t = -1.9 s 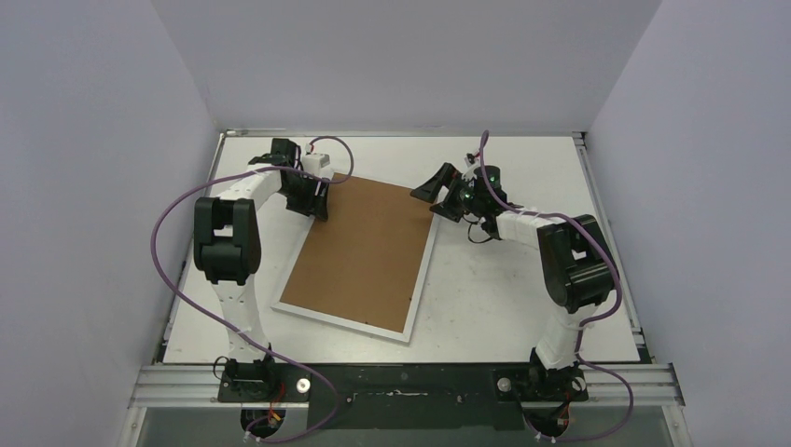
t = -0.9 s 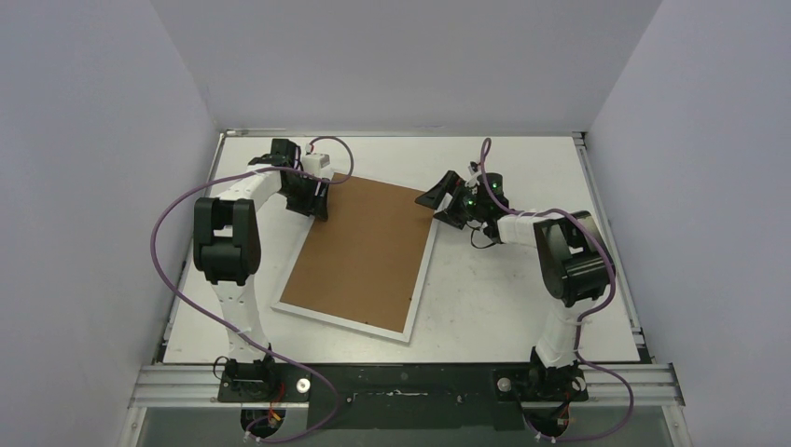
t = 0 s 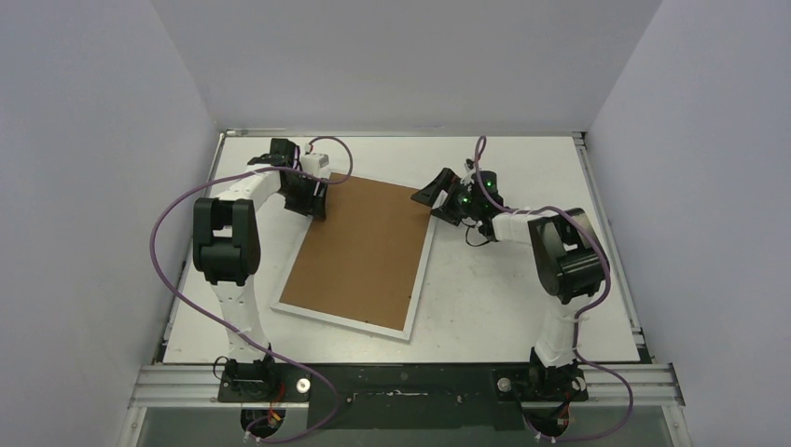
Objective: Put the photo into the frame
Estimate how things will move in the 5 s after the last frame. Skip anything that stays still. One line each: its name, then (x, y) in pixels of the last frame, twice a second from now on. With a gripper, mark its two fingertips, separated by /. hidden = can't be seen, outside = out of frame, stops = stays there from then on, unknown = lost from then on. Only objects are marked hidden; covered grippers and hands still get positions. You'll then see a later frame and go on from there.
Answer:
white picture frame with brown backing: (362, 252) (362, 252) (363, 252) (363, 252) (363, 252) (369, 257) (347, 253) stops
robot's left gripper: (311, 215)/(325, 218) (310, 214)/(324, 218) (309, 215)/(327, 220) (278, 263)/(300, 282) (276, 288)/(292, 317) (256, 271)/(274, 300) (249, 219)/(277, 238) (242, 208)/(274, 213) (260, 237)/(282, 236) (263, 234)/(277, 233) (265, 230)/(276, 229)
robot's right gripper: (411, 198)/(430, 212) (392, 202)/(412, 214) (405, 149)/(425, 158) (411, 162)/(432, 170) (410, 174)/(429, 182) (433, 206)/(454, 215) (433, 252)/(457, 261) (427, 206)/(451, 216) (413, 210)/(437, 218) (406, 214)/(428, 222) (408, 229)/(431, 235)

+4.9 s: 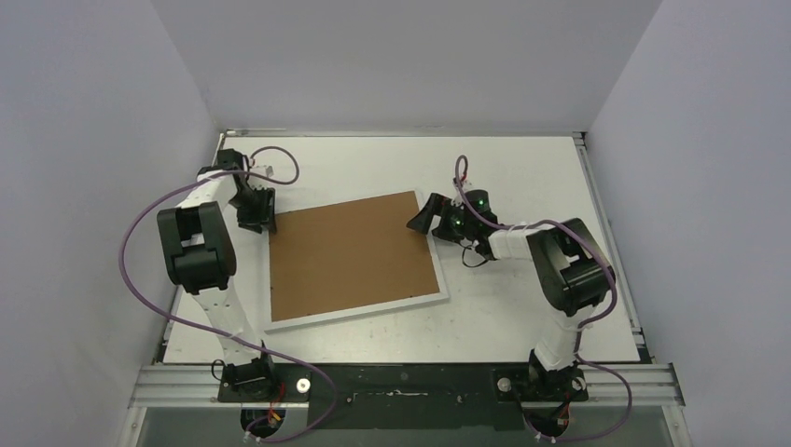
robot's left gripper: (264, 231)/(276, 231) (267, 224)/(279, 223) (268, 224)/(279, 224) (268, 224)/(280, 224) (268, 224)/(280, 224) (269, 224)/(280, 223) (269, 224)/(281, 223) (273, 224)/(286, 223) (271, 213)/(291, 214) (360, 236)/(376, 246) (360, 247)/(376, 258)
robot's right gripper: (407, 225)/(430, 232) (410, 248)/(437, 250) (420, 256)/(442, 255) (421, 249)/(434, 249) (421, 250)/(433, 249) (421, 252)/(433, 250) (417, 254)/(437, 251) (419, 258)/(442, 258) (422, 277)/(441, 282) (424, 266)/(439, 273) (422, 267)/(436, 275)

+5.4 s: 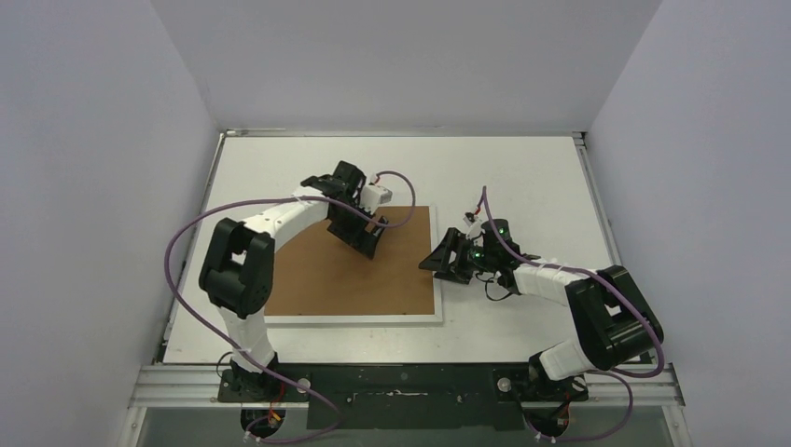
robot's left gripper: (350, 241)/(372, 256) (255, 235)/(287, 236) (266, 259)/(290, 256) (270, 263)/(286, 261) (269, 260)/(284, 259) (270, 260)/(285, 259) (275, 258)/(289, 257) (275, 254)/(288, 253) stops
robot's right gripper: (420, 266)/(434, 274) (419, 266)/(433, 274) (419, 266)/(433, 274) (418, 267)/(432, 274) (412, 267)/(427, 274) (407, 268)/(421, 275) (413, 246)/(433, 252) (425, 237)/(448, 241) (421, 226)/(446, 226) (425, 228)/(438, 228) (423, 229)/(436, 228)

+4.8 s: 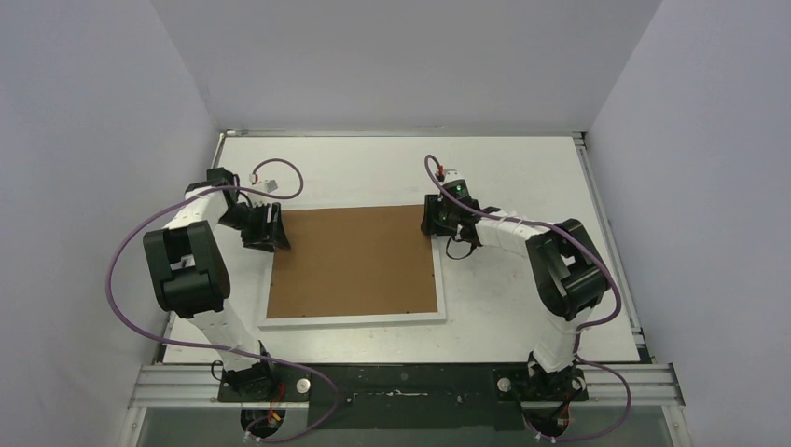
robot's left gripper: (275, 249)/(289, 247) (276, 250)/(290, 248) (277, 249)/(290, 247) (279, 250)/(292, 248) (280, 250)/(292, 248) (281, 249)/(293, 248) (273, 235)/(289, 234) (254, 262)/(277, 265) (249, 303)/(270, 322) (251, 308)/(266, 340) (238, 264)/(257, 293)
robot's right gripper: (423, 228)/(436, 228) (423, 230)/(436, 229) (419, 230)/(434, 229) (418, 234)/(433, 233) (418, 234)/(434, 234) (415, 234)/(431, 233) (414, 235)/(445, 229) (388, 193)/(416, 183) (406, 198)/(432, 192) (403, 186)/(430, 181) (414, 212)/(438, 209)

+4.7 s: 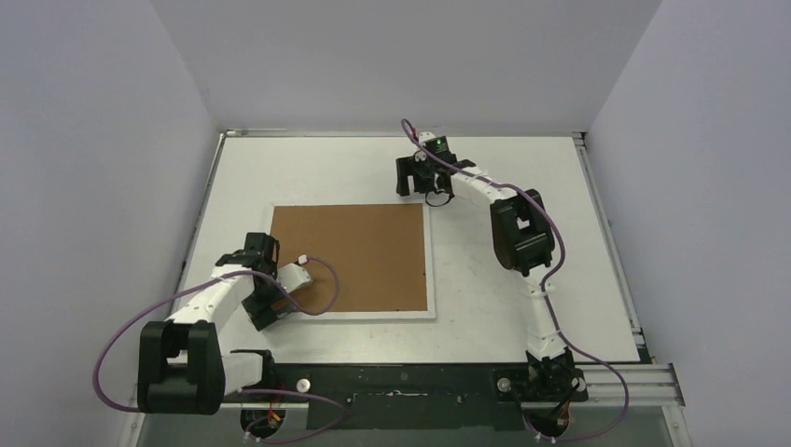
robot's left gripper: (245, 294)/(262, 325) (240, 220)/(263, 244) (260, 186)/(288, 205) (268, 203)/(296, 208) (286, 226)/(311, 229) (290, 227)/(311, 230) stops
robot's right gripper: (398, 192)/(423, 187) (427, 249)/(452, 248) (433, 258)/(461, 261) (403, 191)/(422, 197) (394, 192)/(412, 198) (394, 194)/(411, 200) (394, 197)/(410, 203) (391, 199)/(408, 205) (390, 200)/(407, 205) stops

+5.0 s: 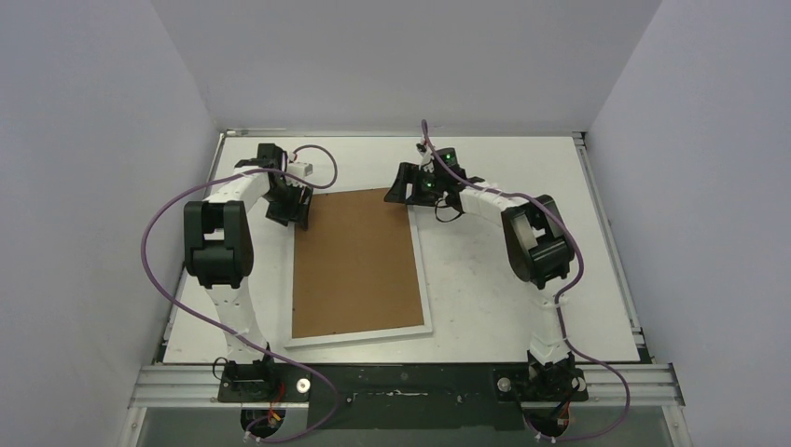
robot's right gripper: (384, 203)/(404, 205) (383, 206)/(403, 206) (379, 211)/(402, 206) (378, 211)/(402, 204) (390, 210)/(409, 215) (414, 203)/(431, 213) (404, 191)/(420, 202) stops

